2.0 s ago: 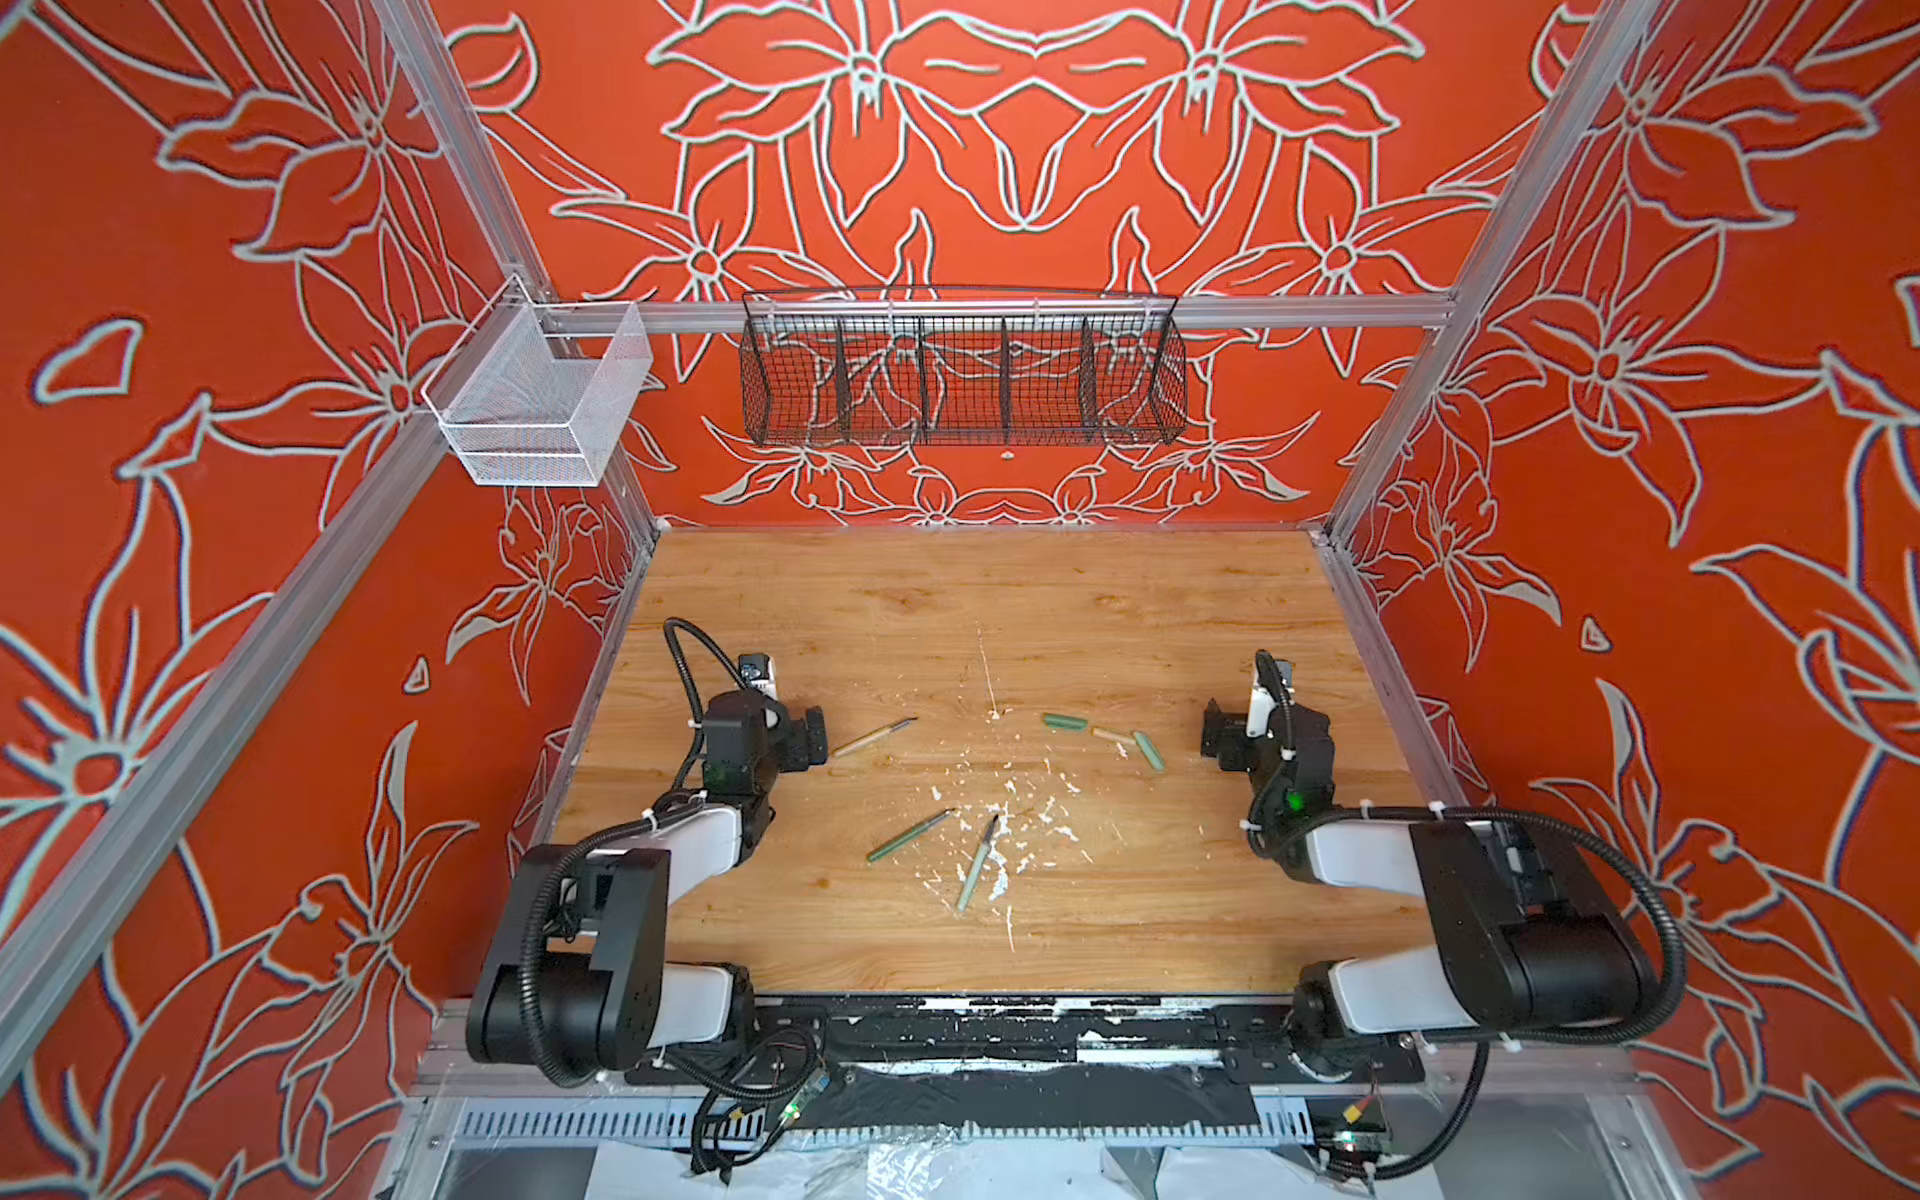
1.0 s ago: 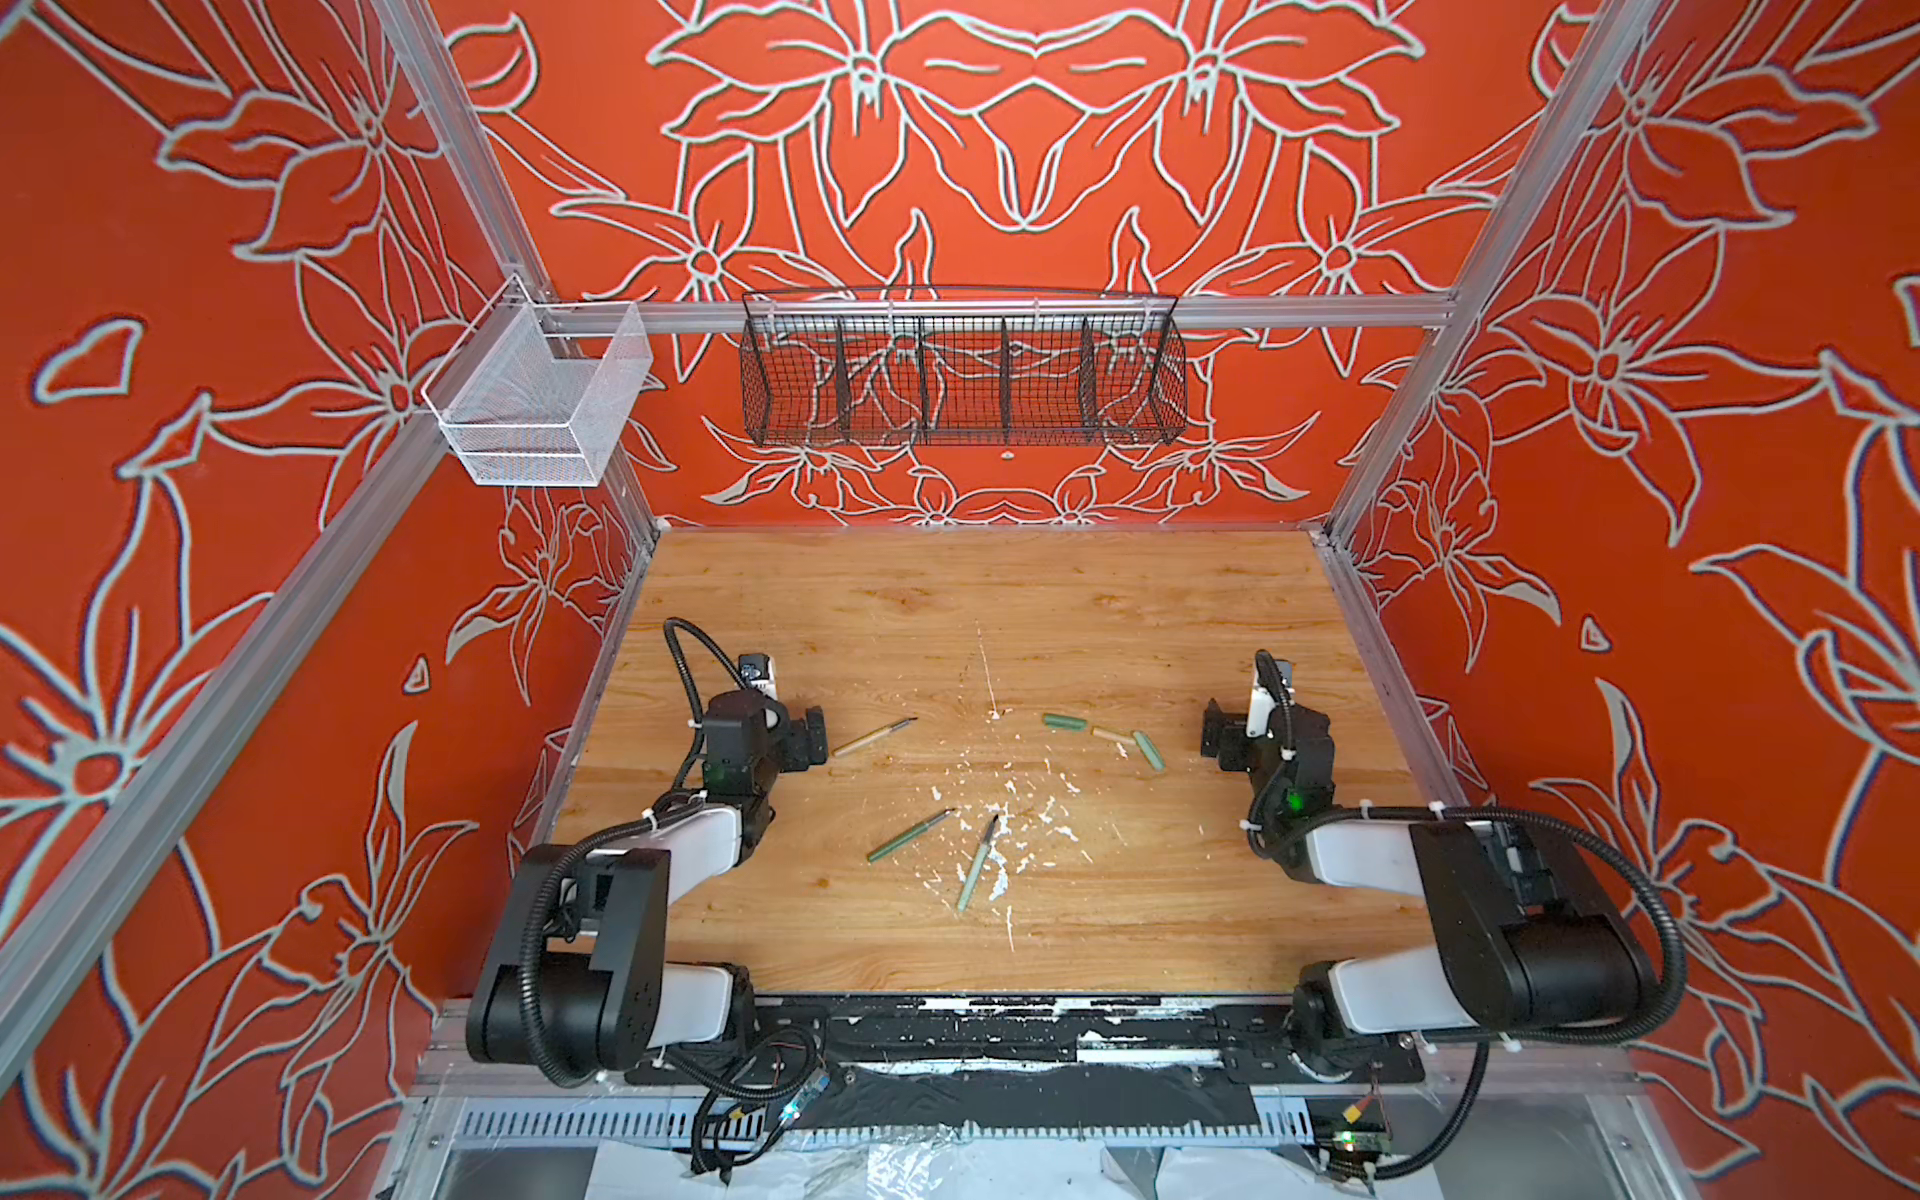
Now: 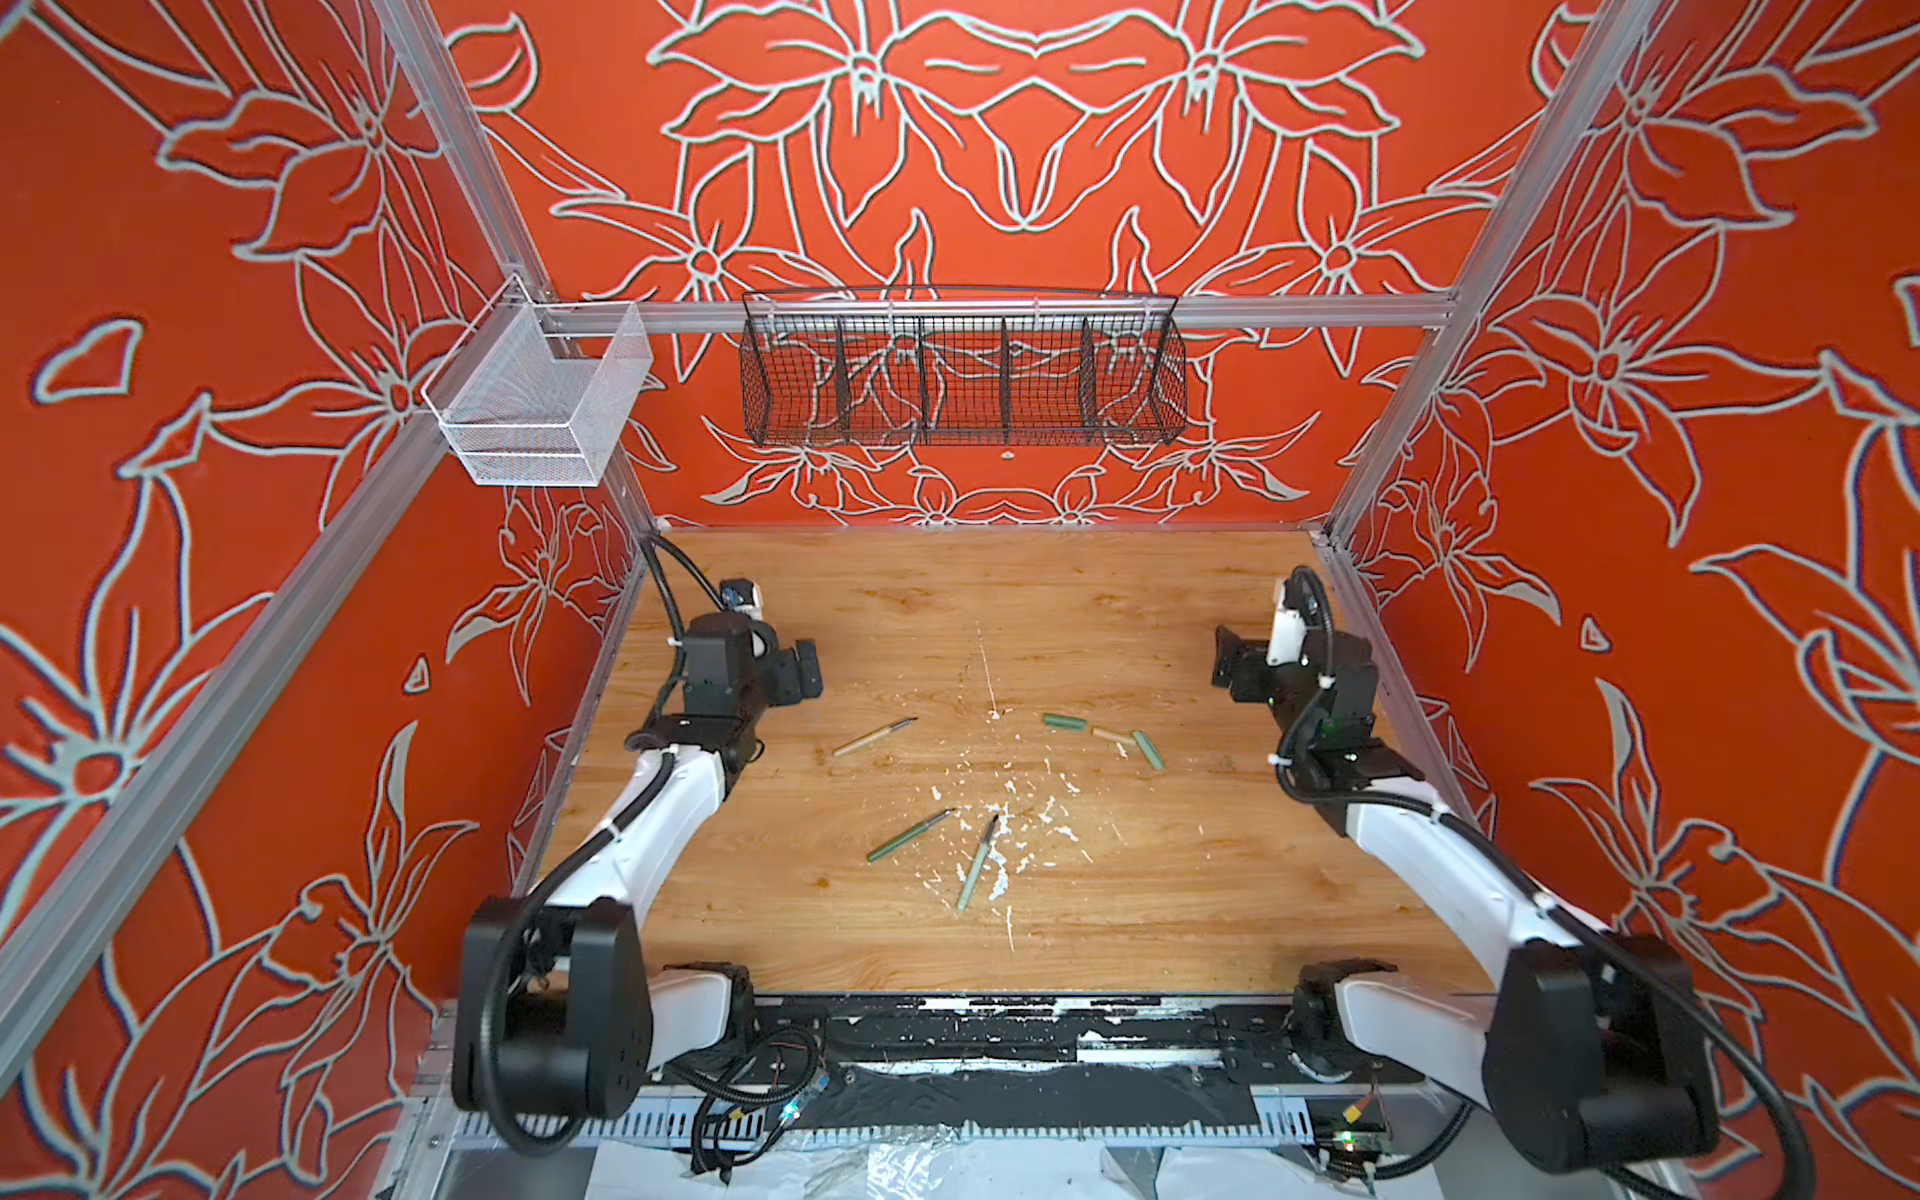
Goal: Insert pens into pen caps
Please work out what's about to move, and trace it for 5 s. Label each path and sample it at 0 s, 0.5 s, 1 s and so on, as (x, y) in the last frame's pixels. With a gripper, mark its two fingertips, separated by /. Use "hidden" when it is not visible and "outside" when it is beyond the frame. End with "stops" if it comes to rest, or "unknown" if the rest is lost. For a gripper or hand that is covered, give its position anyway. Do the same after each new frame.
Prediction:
left gripper: (813, 696)/(810, 657) (866, 747)/(875, 696) (877, 794)/(896, 741) (901, 823)/(919, 769) (899, 832)/(917, 779) (902, 822)/(915, 771) (903, 819)/(915, 768) (906, 819)/(918, 768) (906, 822)/(918, 768) (906, 822)/(918, 768) (914, 835)/(928, 782)
right gripper: (1218, 684)/(1221, 642) (1083, 715)/(1066, 676) (1101, 761)/(1086, 720) (1138, 759)/(1123, 722) (1139, 767)/(1122, 736) (1130, 762)/(1114, 734) (1131, 762)/(1116, 735) (1140, 768)/(1125, 741) stops

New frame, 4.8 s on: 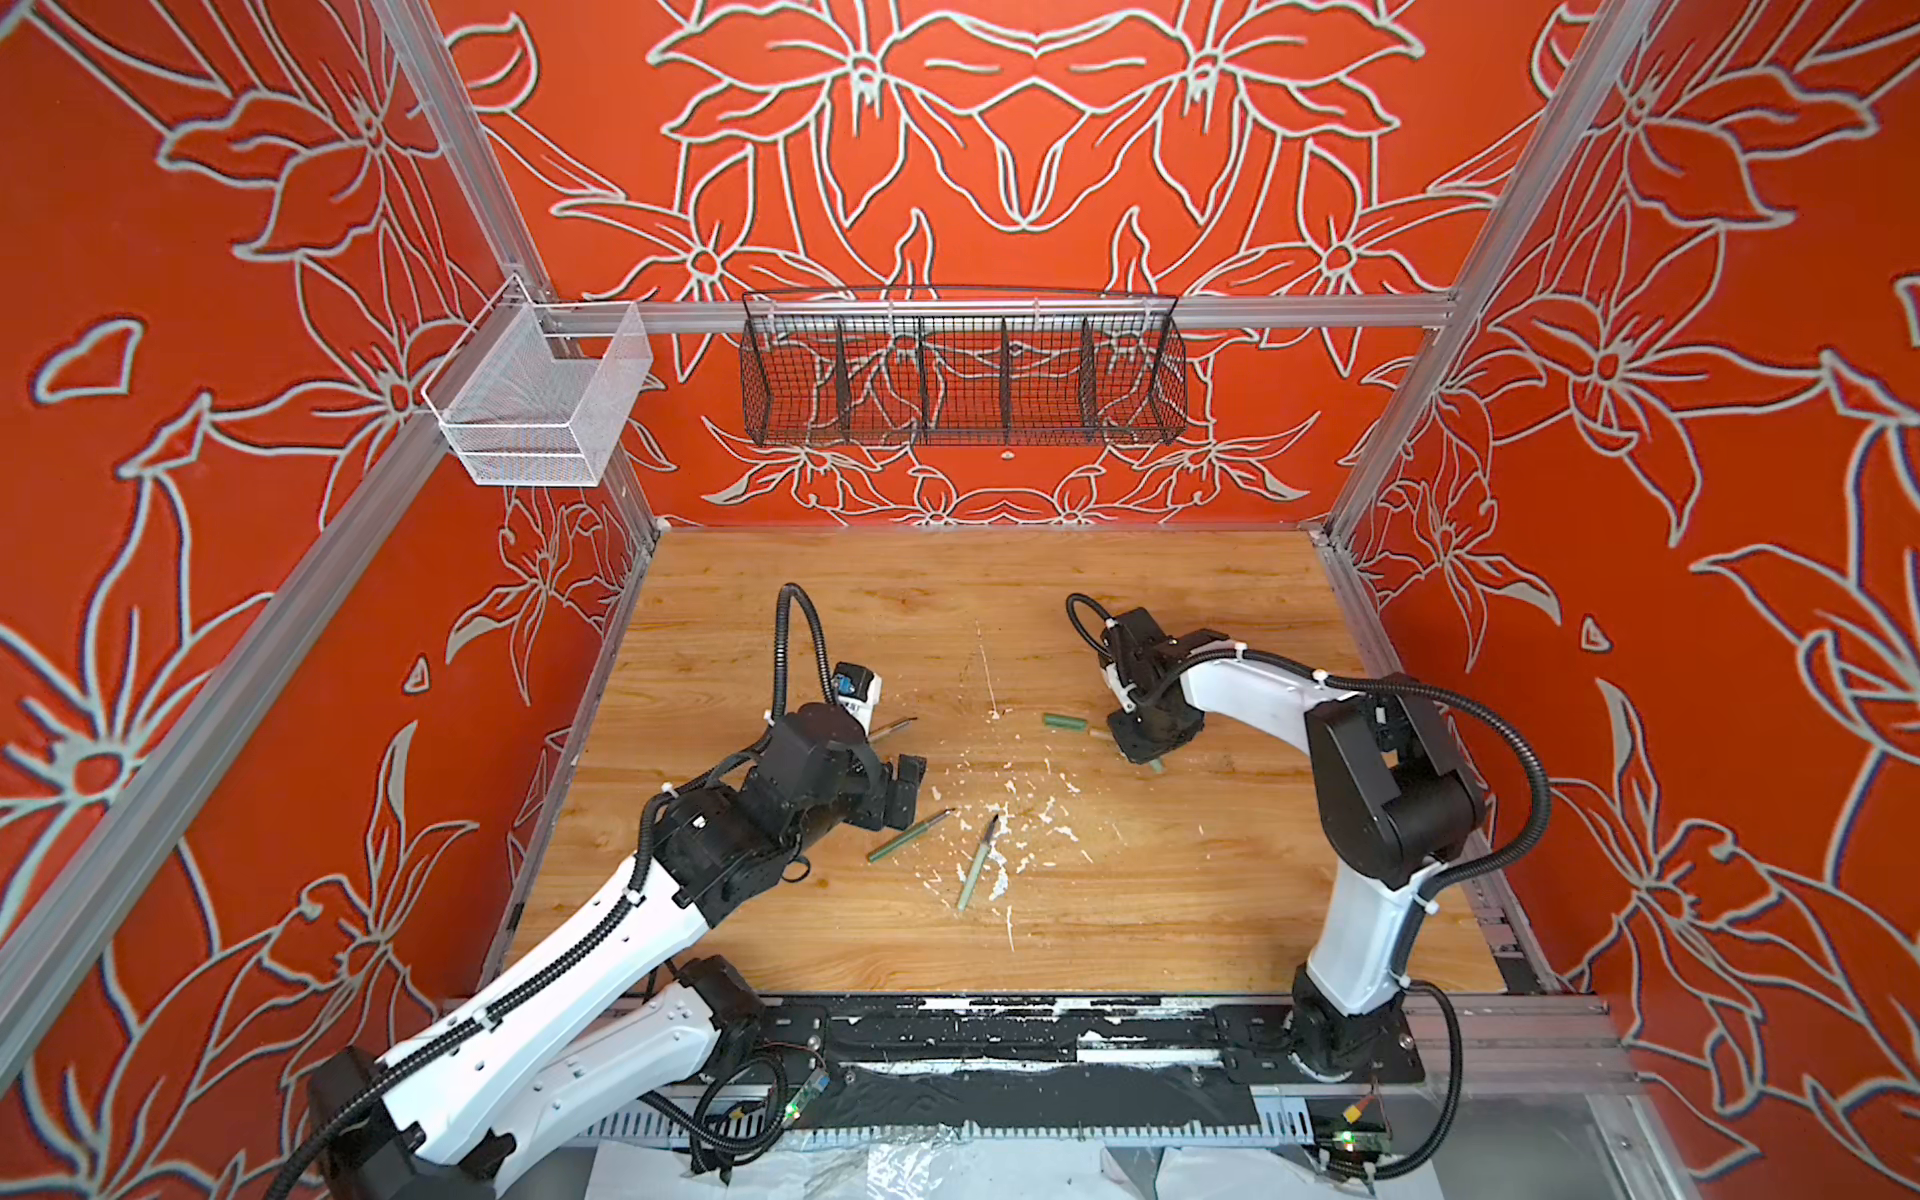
light green pen: (978, 861) (978, 861) (978, 861) (978, 861) (978, 861) (978, 861) hidden hidden hidden hidden (1097, 746)
light green pen cap: (1152, 756) hidden hidden (1131, 738) (1131, 740) (1134, 738) (1134, 738) (1140, 738) (1150, 698) (1159, 659) (1170, 626)
left gripper: (906, 822)/(918, 768) (926, 854)/(943, 803) (949, 884)/(970, 836) (966, 886)/(995, 868) (964, 876)/(999, 887) (960, 879)/(990, 891) (963, 885)/(981, 891) (963, 885)/(978, 891) (1008, 845)/(1014, 846) (1053, 806)/(1051, 801) (1091, 774)/(1081, 765)
right gripper: (1140, 759)/(1140, 747) (1140, 754)/(1138, 740) (1140, 756)/(1136, 740) (1135, 758)/(1132, 743) (1131, 749)/(1131, 737) (1134, 744)/(1134, 732) (1134, 744)/(1134, 732) (1137, 741)/(1137, 729) (1147, 700)/(1150, 689) (1156, 660)/(1163, 650) (1167, 626)/(1176, 617)

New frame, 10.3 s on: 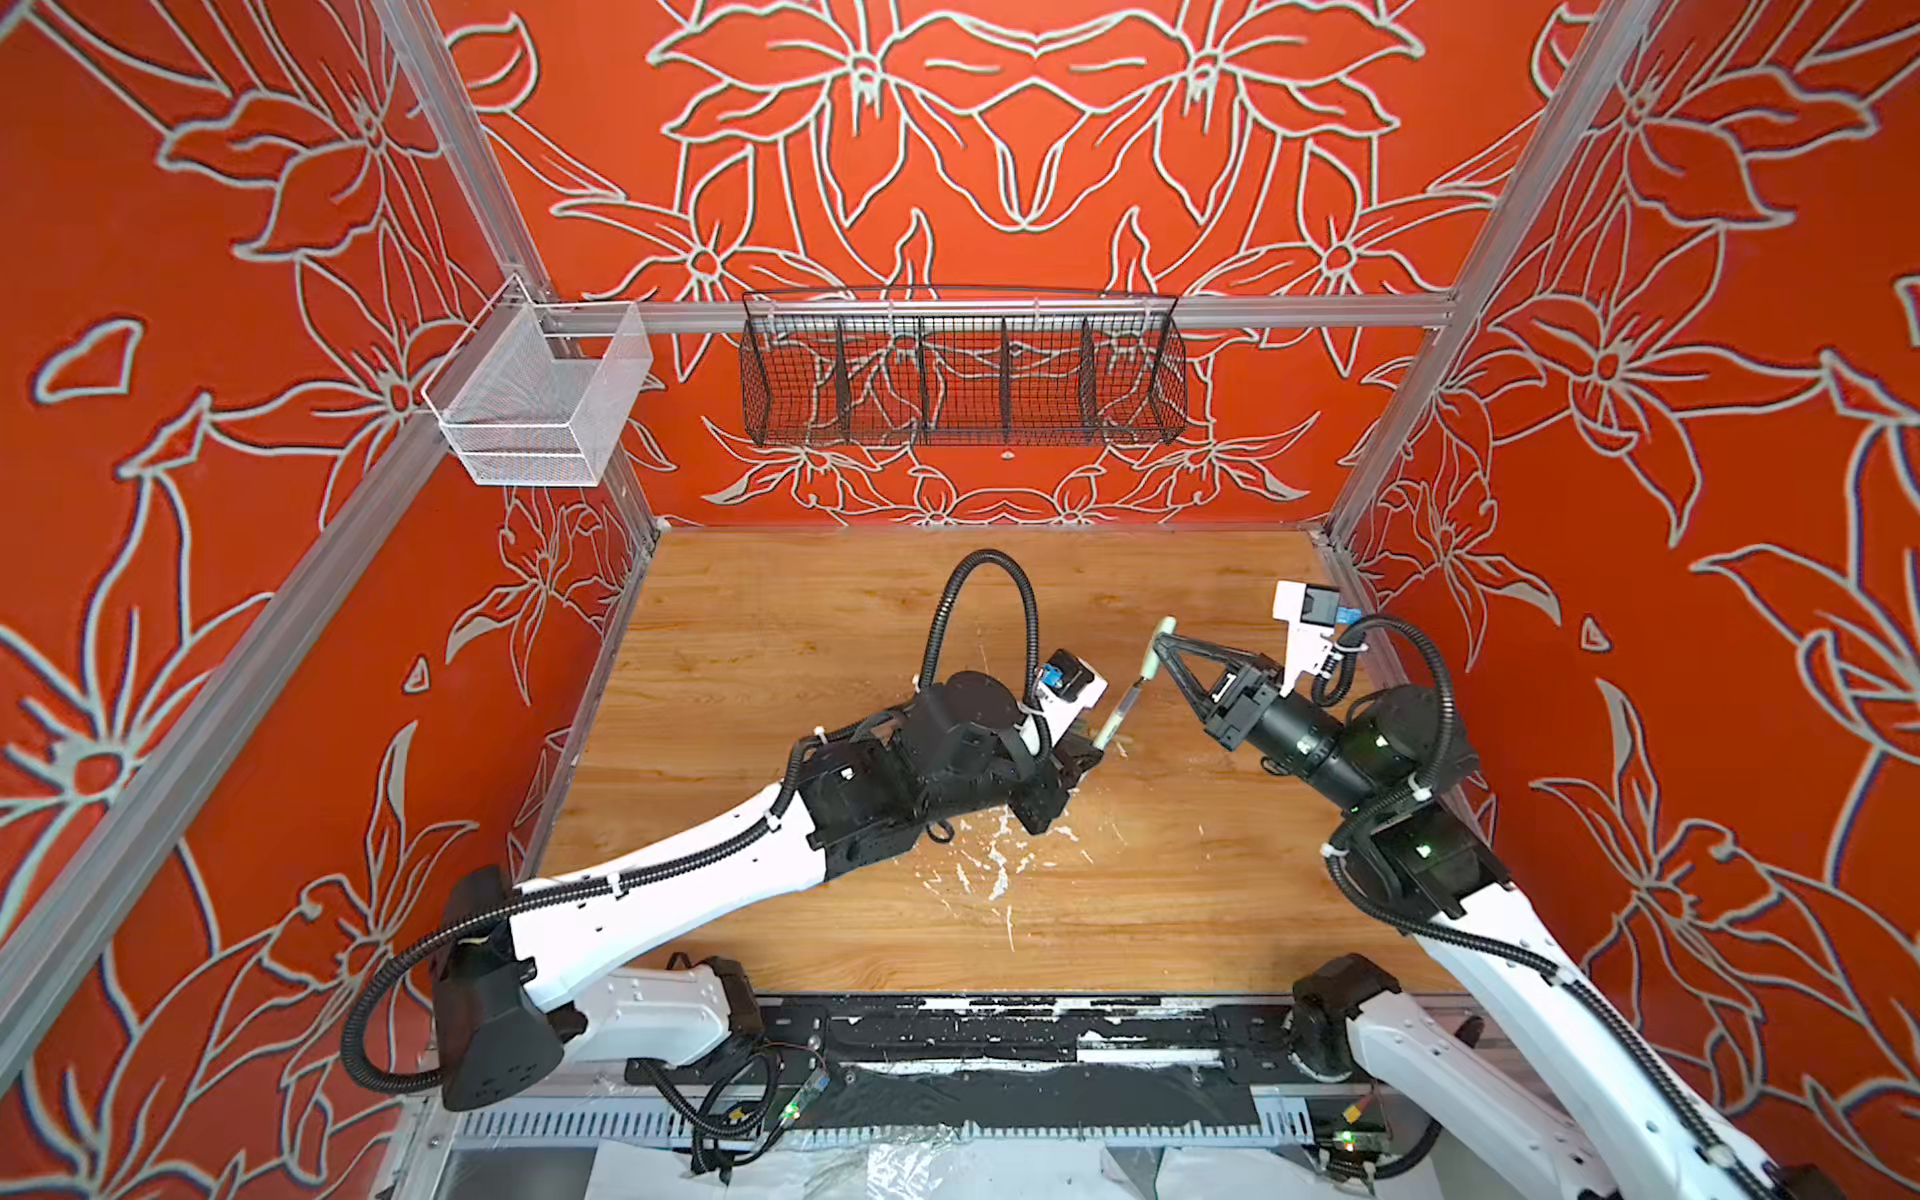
light green pen: (1113, 726) (1113, 726) (1117, 724) (1121, 720) (1128, 712) (1128, 711) (1128, 711) (1130, 703) (1132, 691) (1123, 697) (1116, 704)
left gripper: (1101, 756)/(1089, 747) (1101, 756)/(1089, 747) (1105, 754)/(1093, 745) (1110, 749)/(1098, 740) (1118, 739)/(1107, 730) (1122, 736)/(1110, 727) (1122, 738)/(1110, 729) (1126, 730)/(1114, 721) (1129, 718)/(1117, 709) (1117, 725)/(1105, 716) (1111, 733)/(1099, 724)
right gripper: (1155, 645)/(1164, 636) (1155, 657)/(1164, 645) (1164, 659)/(1173, 649) (1172, 656)/(1181, 647) (1176, 646)/(1185, 637) (1169, 647)/(1178, 637) (1168, 655)/(1178, 643) (1159, 667)/(1176, 647) (1156, 676)/(1180, 643) (1193, 651)/(1220, 610) (1142, 643)/(1165, 616)

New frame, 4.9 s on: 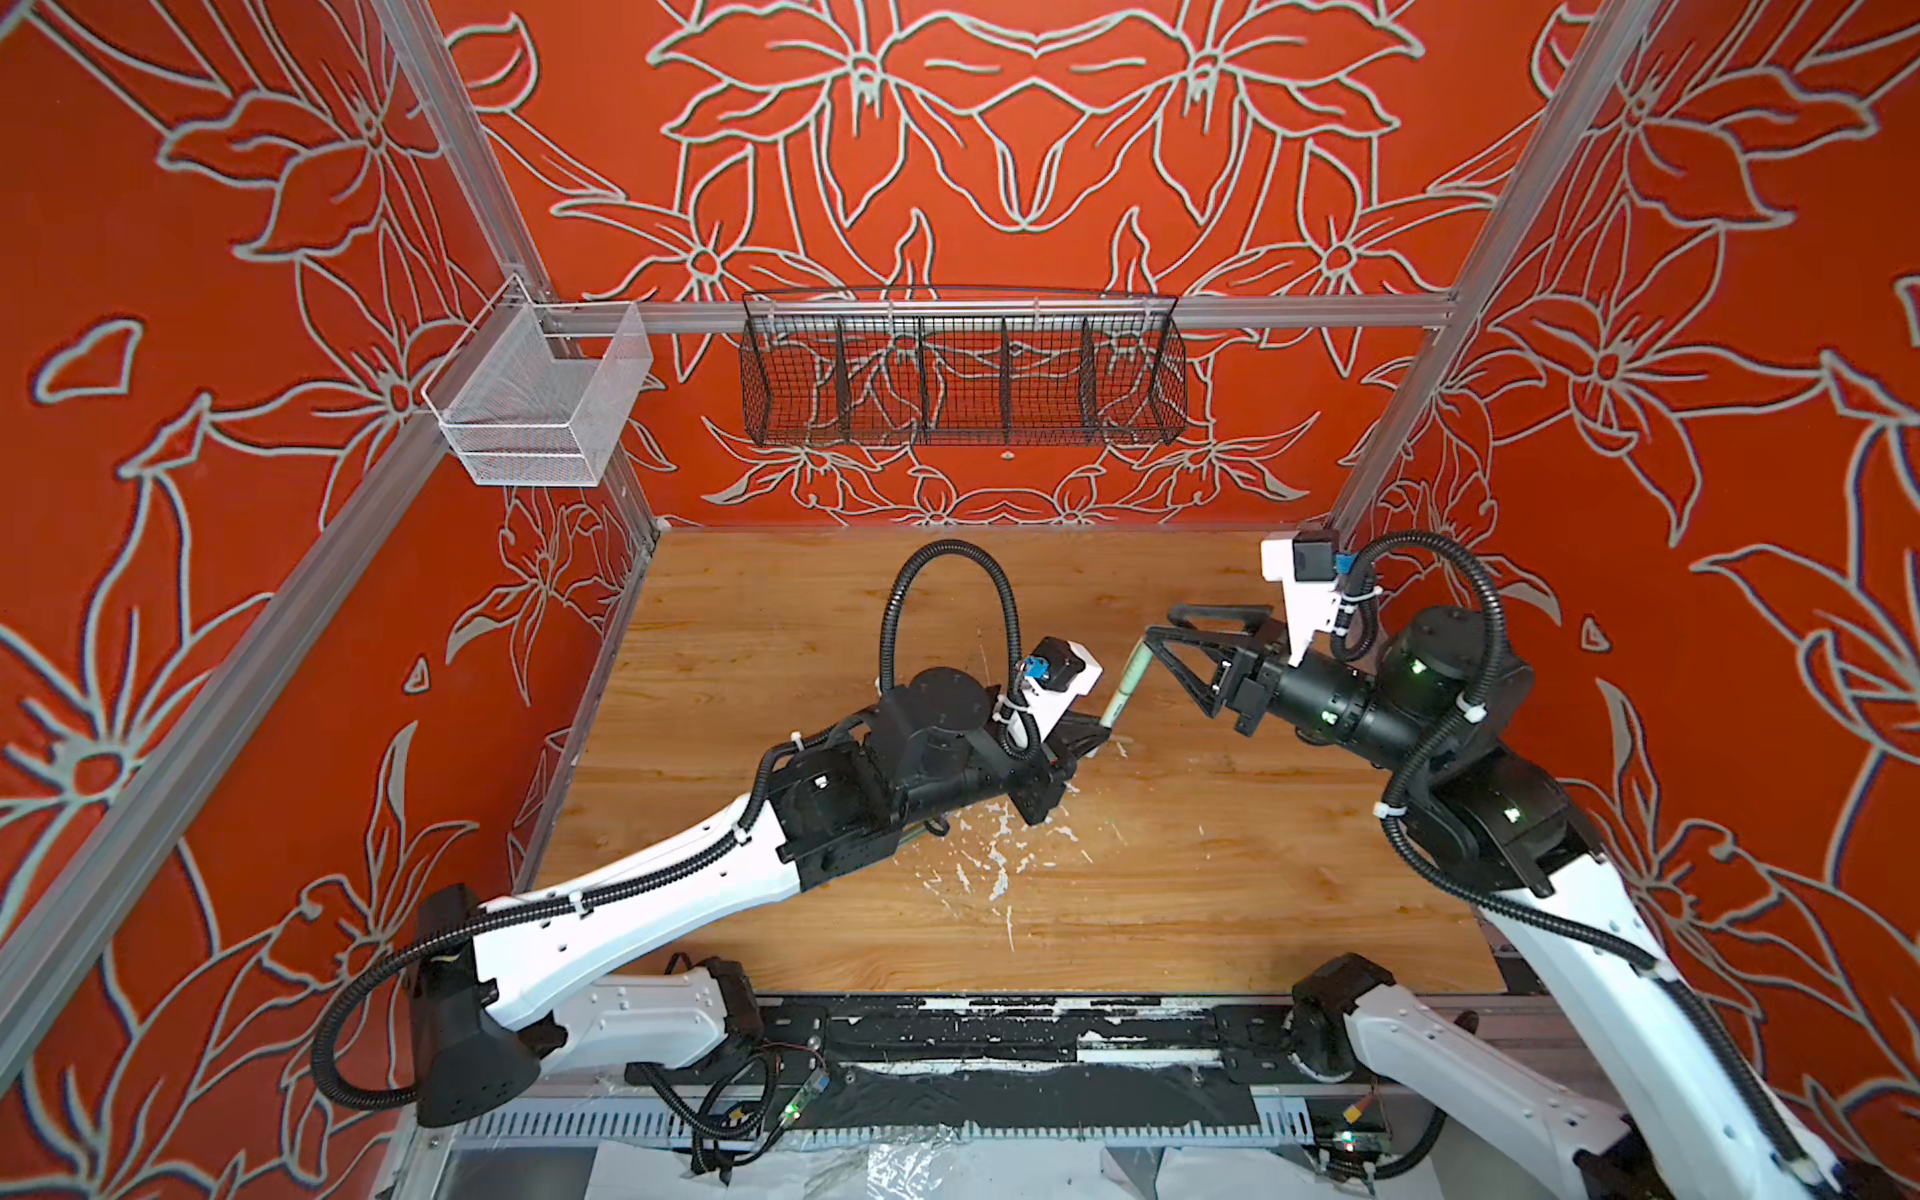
light green pen: (1116, 702) (1116, 714) (1118, 712) (1126, 701) (1127, 696) (1125, 693) (1119, 700) (1113, 708) (1113, 708) (1125, 663) (1116, 678)
left gripper: (1110, 732)/(1098, 723) (1113, 738)/(1101, 729) (1116, 736)/(1103, 727) (1121, 728)/(1109, 719) (1122, 722)/(1110, 713) (1121, 717)/(1110, 708) (1113, 723)/(1103, 714) (1107, 729)/(1095, 720) (1104, 732)/(1095, 723) (1122, 696)/(1113, 687) (1116, 705)/(1107, 696)
right gripper: (1143, 639)/(1167, 612) (1137, 657)/(1155, 630) (1134, 657)/(1150, 635) (1136, 655)/(1149, 641) (1137, 653)/(1149, 641) (1137, 652)/(1149, 640) (1134, 661)/(1143, 649) (1128, 669)/(1137, 657) (1125, 672)/(1137, 660) (1110, 675)/(1131, 654) (1137, 663)/(1161, 630)

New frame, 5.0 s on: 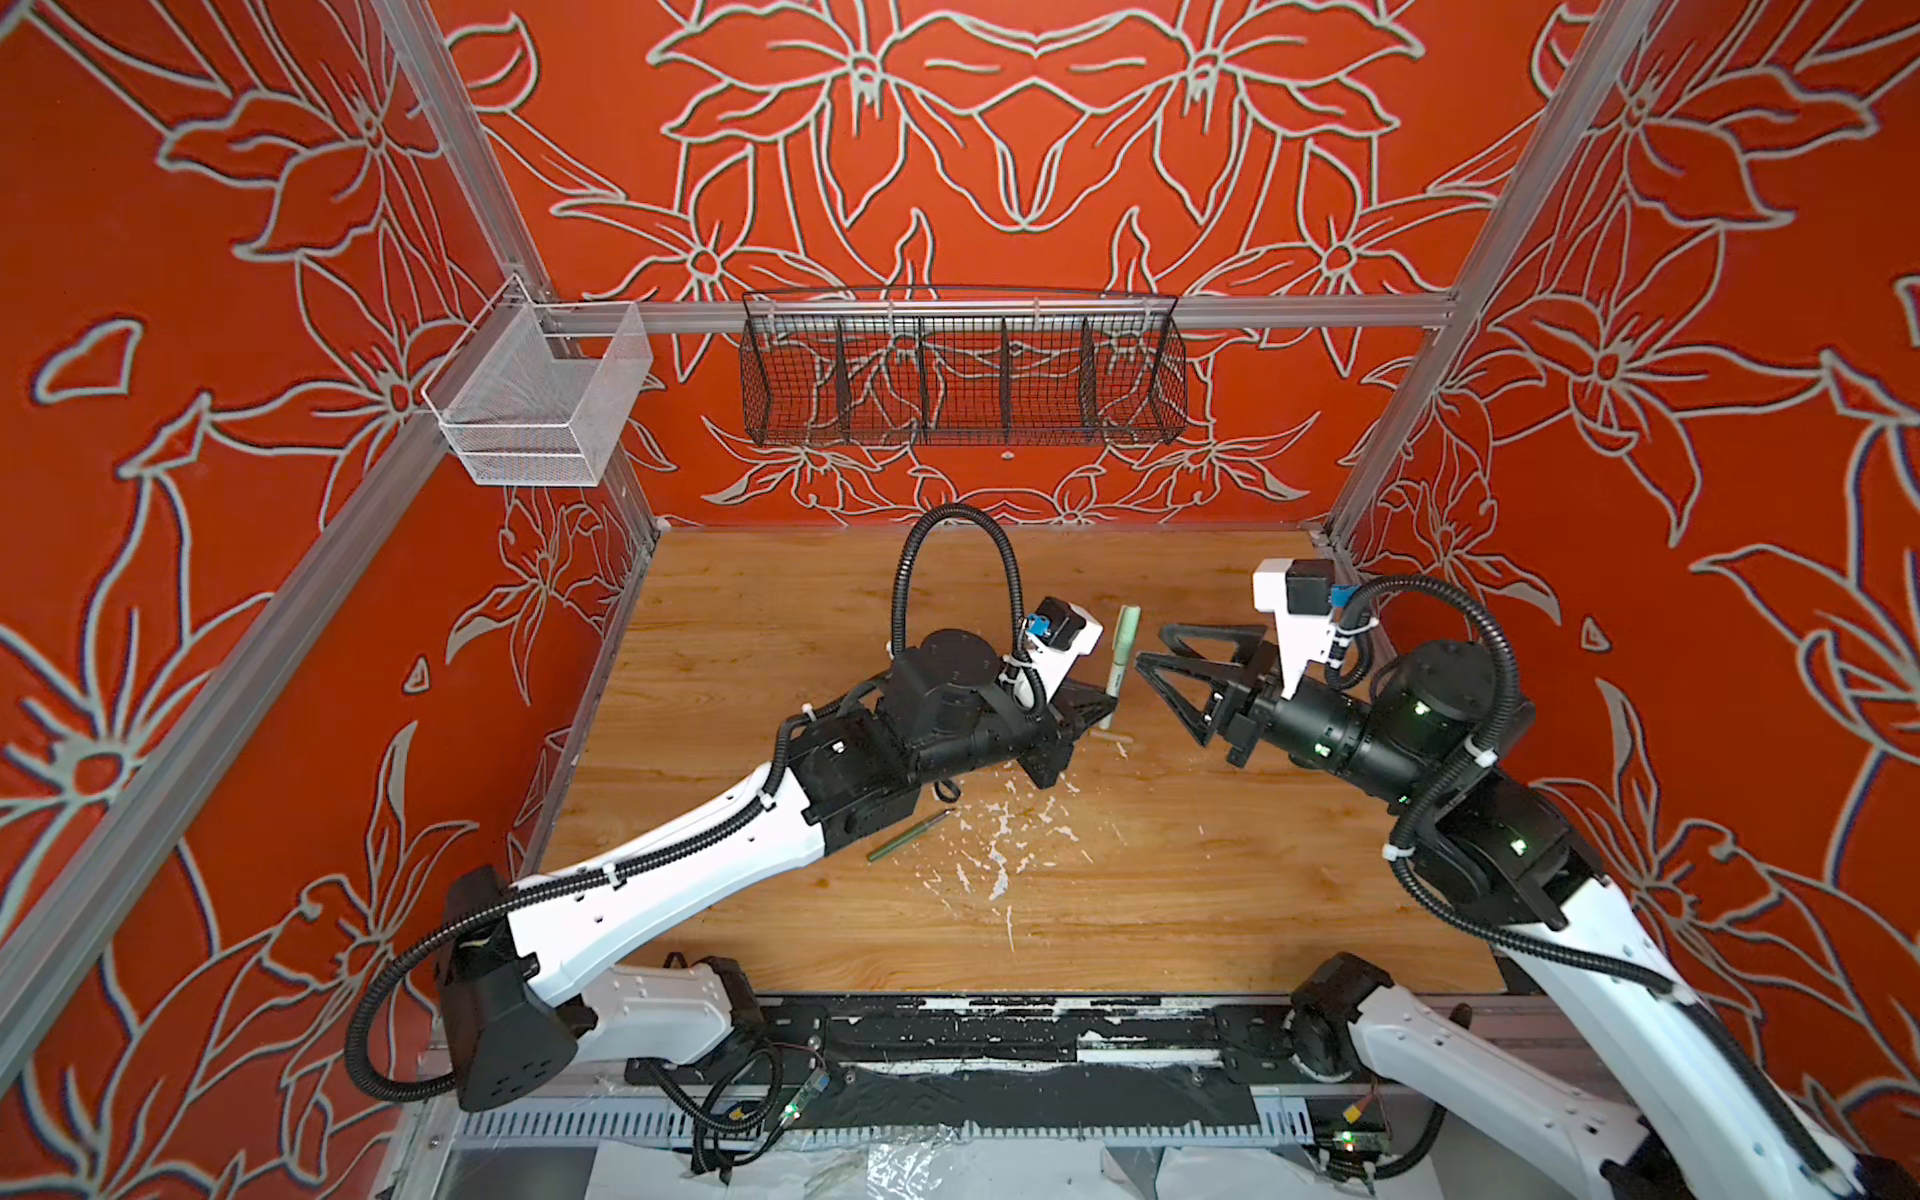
left gripper: (1116, 705)/(1107, 696) (1120, 711)/(1110, 702) (1122, 710)/(1110, 701) (1122, 708)/(1110, 699) (1113, 732)/(1104, 723) (1113, 723)/(1101, 714) (1116, 678)/(1128, 654) (1125, 762)/(1086, 741) (1129, 756)/(1095, 730) (1134, 750)/(1104, 720) (1119, 738)/(1107, 726)
right gripper: (1137, 663)/(1161, 630) (1112, 640)/(1132, 617) (1114, 635)/(1131, 623) (1125, 639)/(1137, 627) (1122, 666)/(1134, 654) (1122, 657)/(1137, 645) (1116, 660)/(1125, 645) (1125, 621)/(1137, 609) (1125, 630)/(1137, 618) stops

